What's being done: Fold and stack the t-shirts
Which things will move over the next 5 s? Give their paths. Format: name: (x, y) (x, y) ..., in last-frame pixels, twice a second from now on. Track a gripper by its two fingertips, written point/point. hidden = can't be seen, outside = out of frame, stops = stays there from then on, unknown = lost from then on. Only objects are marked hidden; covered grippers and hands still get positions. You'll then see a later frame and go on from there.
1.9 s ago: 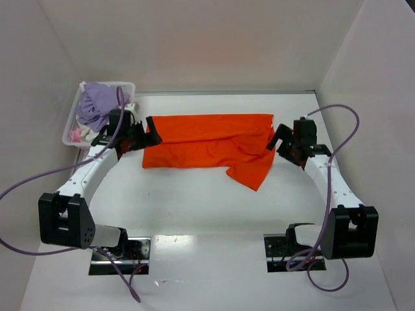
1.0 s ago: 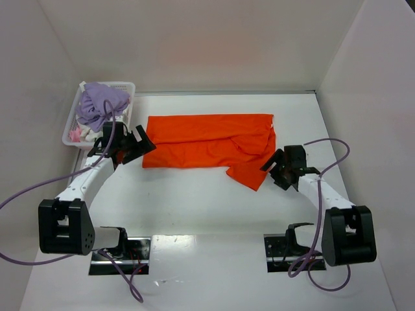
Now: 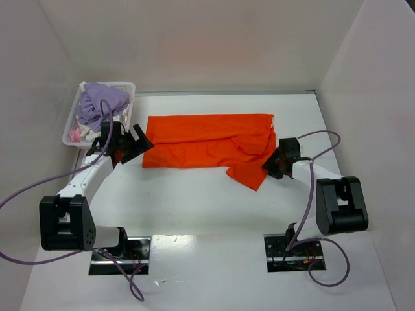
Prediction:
orange t-shirt: (214, 144) (214, 144) (214, 144) (214, 144) (214, 144) (215, 144) (220, 144) stops
robot's left gripper: (136, 155)/(153, 145) (136, 156)/(152, 146) (139, 162)/(153, 153) (140, 166)/(153, 158) (142, 166)/(150, 160) (143, 165)/(148, 162) (152, 164)/(153, 164) (151, 167)/(161, 162) (148, 161)/(159, 157) (152, 170)/(162, 166) (154, 171)/(158, 170)
robot's right gripper: (263, 168)/(269, 173) (265, 170)/(265, 170) (266, 166)/(266, 166) (267, 163)/(267, 163) (269, 161)/(269, 161) (272, 161)/(272, 161) (278, 159)/(278, 159) stops

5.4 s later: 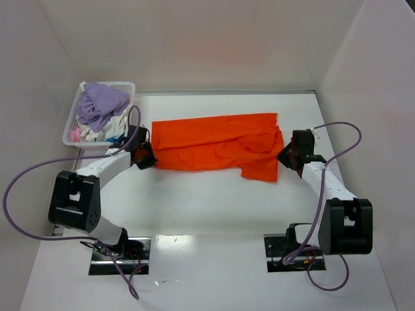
orange t-shirt: (223, 144) (221, 135) (217, 134) stops
robot's left gripper: (155, 164)/(155, 164) (151, 136)/(151, 136) (152, 141)/(152, 141) (150, 131)/(150, 131) (149, 131)/(149, 131) (146, 137)/(146, 137) (143, 141)/(143, 141) (146, 138)/(146, 138) (147, 138)/(148, 138) (143, 133)/(151, 129) (143, 130)/(160, 124)
robot's right gripper: (279, 158)/(279, 158) (281, 136)/(281, 136) (275, 132)/(275, 132) (273, 126)/(273, 126) (271, 130)/(271, 130) (271, 131)/(271, 131) (274, 135)/(274, 135) (272, 135)/(272, 135) (271, 133)/(271, 133) (271, 132)/(271, 132) (267, 123)/(280, 132)

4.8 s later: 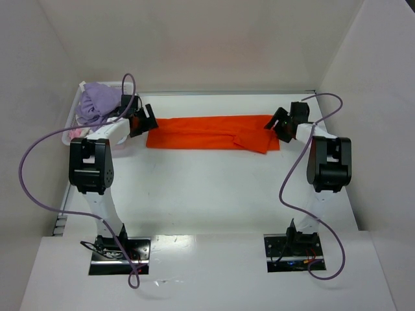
robot's left gripper: (142, 133)/(158, 126) (151, 131)/(167, 126) (161, 137)/(176, 133) (162, 135)/(177, 130) (161, 130)/(176, 126) (161, 132)/(176, 128) (161, 132)/(176, 128) (161, 132)/(176, 128) (161, 134)/(176, 130) (164, 138)/(180, 135) (164, 138)/(180, 135)
robot's right gripper: (266, 127)/(277, 136) (266, 126)/(279, 135) (262, 136)/(273, 144) (261, 142)/(265, 144) (263, 125)/(265, 126) (261, 128)/(265, 131) (262, 136)/(269, 140) (264, 138)/(264, 138) (264, 119)/(264, 119) (261, 115)/(261, 115) (257, 108)/(264, 114)

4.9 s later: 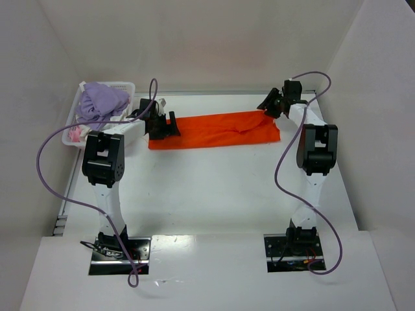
robot's right gripper: (257, 108)/(264, 113) (256, 118)/(266, 125) (241, 122)/(250, 128) (242, 124)/(244, 125) (240, 108)/(242, 110) (241, 110)/(251, 116) (231, 118)/(241, 122) (234, 123)/(245, 126) (238, 126)/(244, 127) (238, 116)/(238, 116) (233, 118)/(241, 120)

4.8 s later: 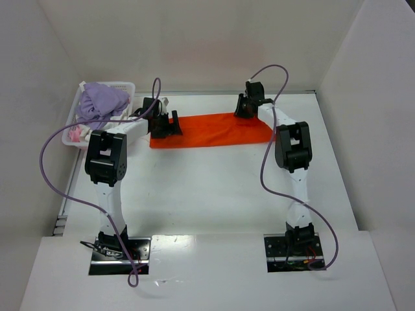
orange t-shirt: (217, 130) (217, 130) (217, 130) (217, 130) (217, 130) (217, 130) (217, 129) (217, 129) (218, 130) (221, 143) (227, 165)
robot's left gripper: (166, 137)/(182, 134) (166, 137)/(182, 134) (167, 137)/(182, 135) (167, 137)/(182, 135) (167, 137)/(182, 134) (167, 137)/(183, 134) (161, 123)/(178, 127) (163, 127)/(178, 138) (161, 128)/(175, 140) (189, 150)/(201, 165) (203, 190)/(217, 204)
robot's right gripper: (235, 115)/(238, 116) (235, 107)/(249, 109) (249, 123)/(249, 123) (248, 128)/(248, 128) (247, 120)/(247, 120) (247, 107)/(250, 108) (249, 115)/(264, 120) (249, 119)/(268, 126) (250, 121)/(269, 128) (254, 124)/(272, 131) (251, 134)/(269, 142)

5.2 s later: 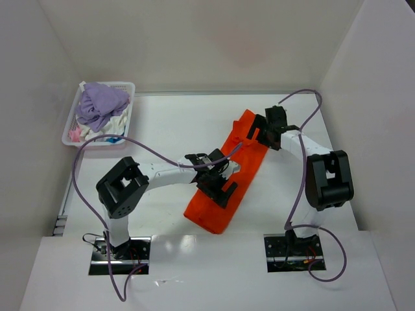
orange t-shirt: (231, 172) (231, 172) (229, 171) (228, 168) (224, 161) (222, 160) (221, 160) (220, 160) stops
robot's left gripper: (211, 196)/(225, 207) (218, 201)/(232, 211) (219, 201)/(234, 211) (227, 199)/(242, 207) (223, 191)/(238, 196) (219, 189)/(235, 194) (211, 189)/(228, 194) (206, 185)/(223, 191) (199, 169)/(214, 178) (188, 173)/(205, 181) (187, 176)/(204, 183)
robot's right gripper: (250, 137)/(267, 145) (244, 132)/(261, 139) (237, 125)/(254, 130) (216, 117)/(233, 121) (217, 113)/(235, 116) (227, 116)/(245, 120) (231, 126)/(249, 130) (221, 109)/(238, 112) (216, 117)/(233, 119) (206, 118)/(223, 118) (210, 118)/(228, 119)

